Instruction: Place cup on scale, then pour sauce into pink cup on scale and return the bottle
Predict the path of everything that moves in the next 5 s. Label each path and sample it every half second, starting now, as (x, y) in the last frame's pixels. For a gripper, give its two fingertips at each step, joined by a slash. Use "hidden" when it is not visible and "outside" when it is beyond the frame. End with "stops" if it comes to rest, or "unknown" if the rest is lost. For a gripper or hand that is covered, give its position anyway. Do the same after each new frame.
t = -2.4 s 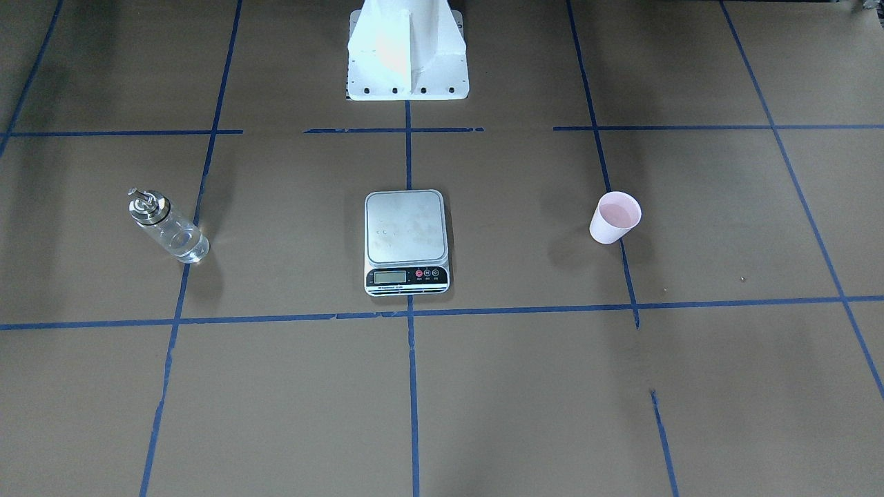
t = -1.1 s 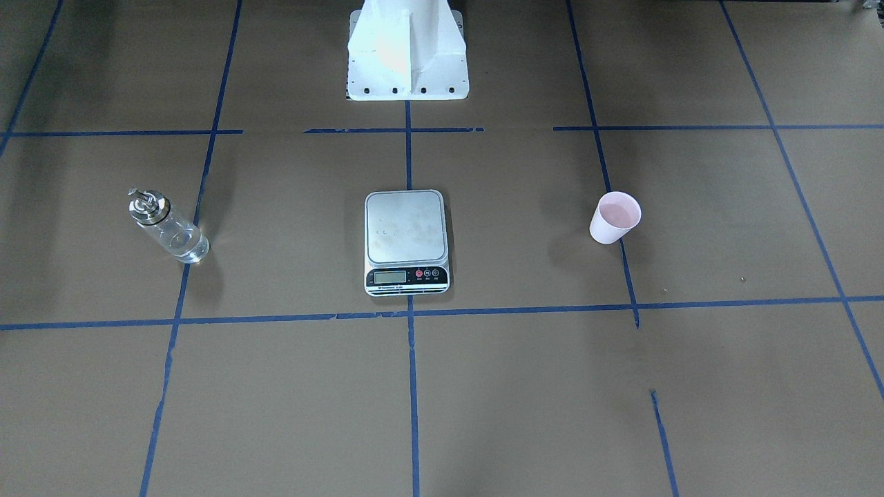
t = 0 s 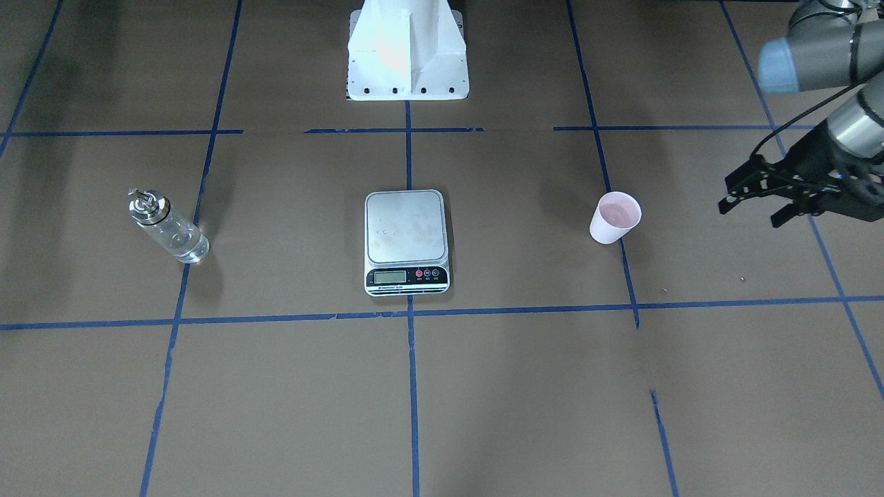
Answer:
pink cup: (615, 218) (615, 218) (615, 218) (603, 216) (592, 214) (546, 214) (458, 219) (409, 221) stops
robot's left gripper: (699, 222)/(652, 212) (670, 220)/(626, 212) (664, 225)/(622, 219) (645, 227)/(616, 222) (626, 222)/(625, 222) (569, 207)/(568, 207) (463, 200)/(462, 200) (423, 222)/(421, 222) (421, 220)/(420, 220) (424, 220)/(421, 220) (432, 210)/(413, 210)
robot's right gripper: outside outside outside outside outside outside outside (26, 214)/outside (34, 211)/outside (44, 207)/outside (69, 193)/(23, 215)

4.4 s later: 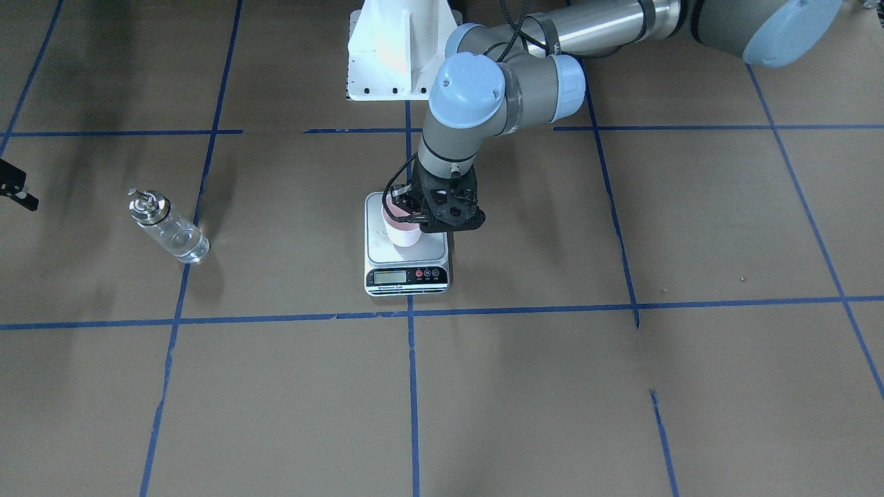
robot's left gripper: (423, 220)/(422, 220) (433, 214)/(415, 215) (440, 192)/(420, 191) (448, 195)/(427, 195) (454, 200)/(433, 200) (486, 216)/(465, 215) (555, 235)/(530, 233) (588, 239)/(562, 236) (599, 239)/(573, 236) stops
robot's right gripper: (41, 209)/outside (64, 196)/(17, 218) (115, 175)/(74, 197) (185, 159)/(143, 177) (198, 171)/(153, 184) (197, 183)/(148, 193) (187, 189)/(134, 196) (189, 190)/(137, 195) (205, 198)/(153, 203) (205, 205)/(155, 208) (200, 211)/(148, 213)

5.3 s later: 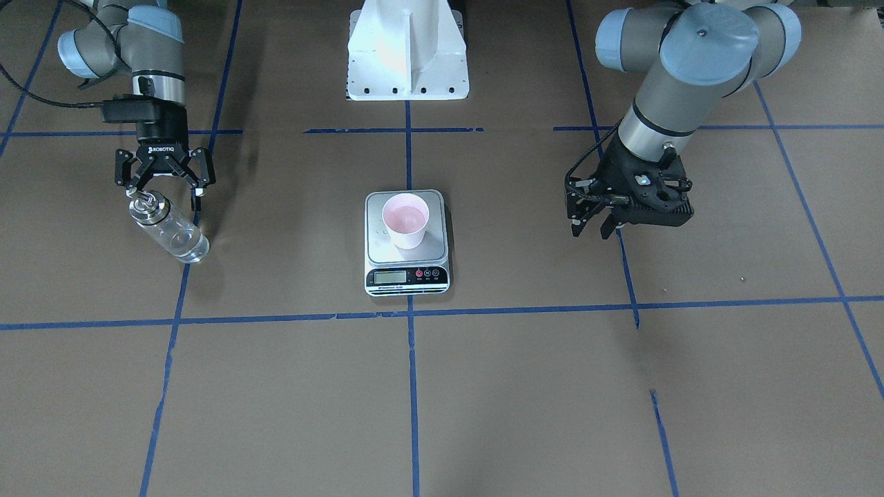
clear glass bottle with metal spout: (170, 228) (170, 228) (169, 228) (168, 228) (168, 229) (166, 226) (170, 216) (195, 207) (247, 201) (291, 195) (296, 193)
robot's left gripper: (603, 235)/(576, 233) (605, 235)/(577, 232) (605, 235)/(578, 232) (606, 232)/(578, 230) (607, 225)/(579, 222) (606, 223)/(578, 221) (606, 221)/(578, 218) (608, 218)/(580, 215) (640, 209)/(611, 205) (703, 206)/(672, 200) (713, 205)/(682, 199)
robot's right gripper: (196, 214)/(144, 215) (206, 225)/(154, 226) (195, 232)/(142, 232) (193, 240)/(139, 239) (198, 244)/(146, 243) (189, 250)/(149, 249) (190, 246)/(149, 247) (212, 231)/(168, 232) (277, 231)/(234, 230) (304, 225)/(268, 221) (305, 216)/(277, 212)

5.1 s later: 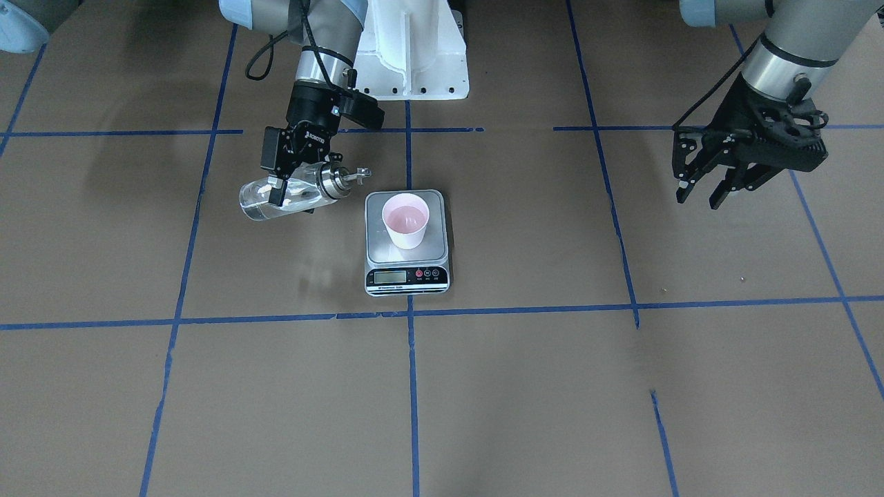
clear glass bottle with metal spout: (297, 192) (302, 197) (305, 199) (309, 201) (312, 203) (310, 202) (308, 202) (304, 202) (300, 203) (292, 203) (285, 201)
robot's right gripper: (303, 216)/(277, 212) (302, 220)/(284, 217) (307, 225)/(295, 221) (303, 230)/(299, 226) (301, 230)/(303, 226) (299, 227)/(307, 224) (296, 228)/(307, 225) (292, 229)/(303, 227) (288, 230)/(295, 226) (286, 232)/(277, 223) (297, 227)/(273, 215)

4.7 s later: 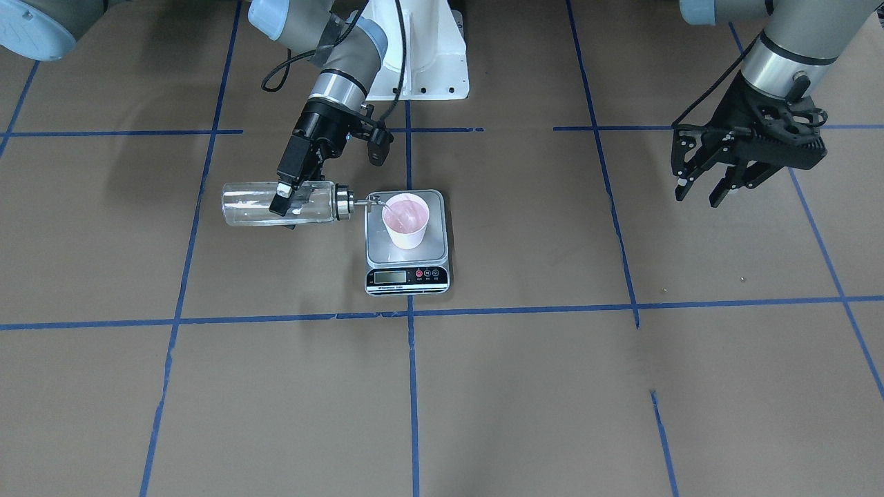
clear glass bottle with metal spout: (289, 203) (283, 200) (267, 200) (226, 208) (186, 215) (186, 218) (185, 220) stops
robot's right gripper: (291, 230)/(275, 219) (300, 223)/(268, 213) (286, 231)/(244, 225) (236, 236)/(197, 232) (207, 243)/(170, 238) (206, 245)/(169, 240) (204, 247)/(168, 242) (205, 248)/(168, 243) (205, 248)/(168, 243) (204, 250)/(168, 244) (212, 246)/(161, 239)

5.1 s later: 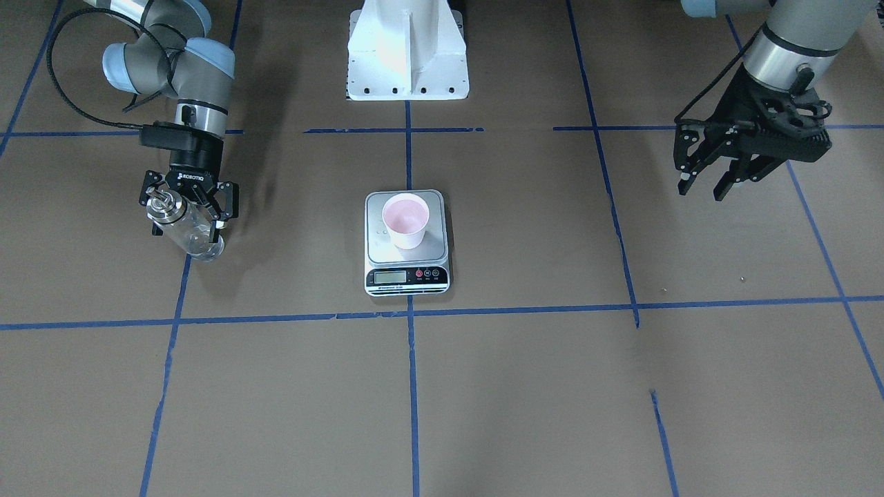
robot's left gripper: (717, 196)/(684, 191) (717, 196)/(683, 190) (717, 193)/(683, 188) (717, 194)/(683, 188) (719, 196)/(685, 190) (736, 200)/(703, 194) (813, 216)/(780, 208) outside/(849, 218) outside outside outside
robot's right gripper: (213, 246)/(161, 238) (215, 239)/(163, 233) (216, 217)/(164, 212) (205, 199)/(153, 195) (168, 179)/(115, 178) (130, 186)/(75, 188) (58, 199)/outside outside outside outside outside

